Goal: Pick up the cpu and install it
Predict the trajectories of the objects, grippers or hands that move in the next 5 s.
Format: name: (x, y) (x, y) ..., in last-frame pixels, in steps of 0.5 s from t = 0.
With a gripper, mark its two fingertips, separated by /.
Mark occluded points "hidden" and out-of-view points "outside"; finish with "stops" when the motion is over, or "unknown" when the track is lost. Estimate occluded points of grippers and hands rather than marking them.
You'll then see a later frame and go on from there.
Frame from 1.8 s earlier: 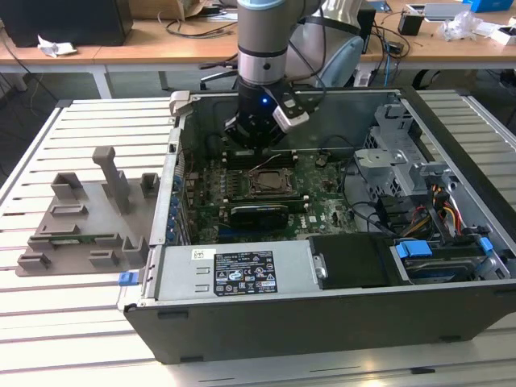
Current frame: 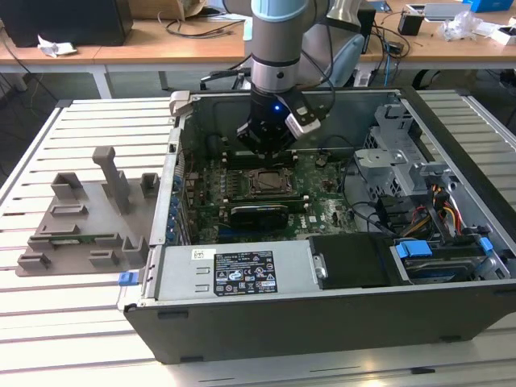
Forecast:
gripper: (268, 170)/(267, 170) (273, 170)/(272, 170) (275, 171)/(275, 171) (275, 172)/(275, 172) (277, 172)/(276, 172) (277, 169)/(277, 169) (278, 174)/(278, 174) (279, 179)/(279, 179) (280, 178)/(279, 178) (280, 174)/(280, 174) (280, 168)/(280, 168)

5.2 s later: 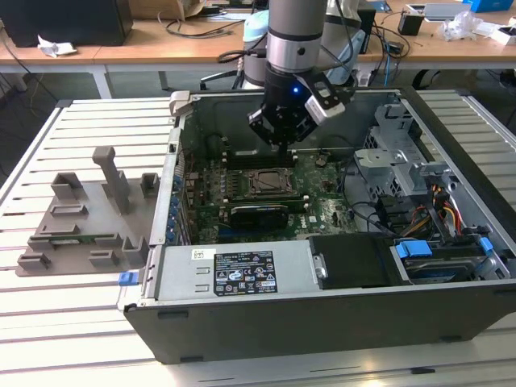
gripper: (281, 163)/(281, 163) (281, 159)/(281, 159) (281, 159)/(281, 159) (281, 159)/(281, 159) (281, 160)/(281, 160) (282, 169)/(282, 169) (283, 173)/(282, 173) (279, 175)/(278, 175) (275, 181)/(275, 181) (274, 187)/(273, 187) (269, 192)/(269, 192)

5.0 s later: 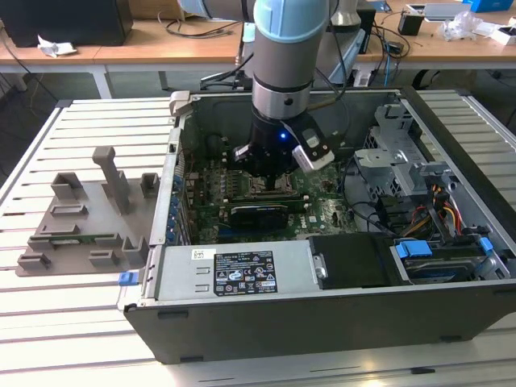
gripper: (269, 192)/(269, 192) (264, 198)/(263, 198) (258, 199)/(258, 199) (252, 201)/(252, 201) (247, 201)/(247, 201) stops

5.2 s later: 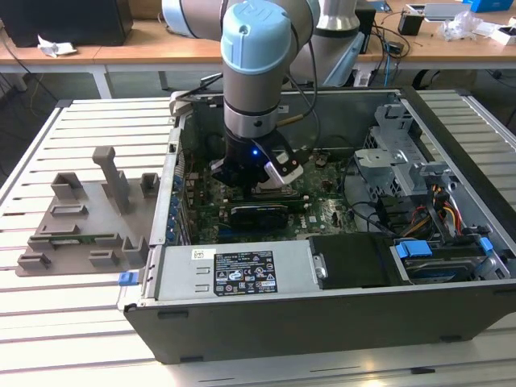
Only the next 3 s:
gripper: (246, 199)/(246, 199) (246, 197)/(246, 197) (254, 191)/(253, 191) (263, 186)/(263, 186) (267, 179)/(266, 179) (268, 183)/(268, 183) (271, 183)/(271, 183)

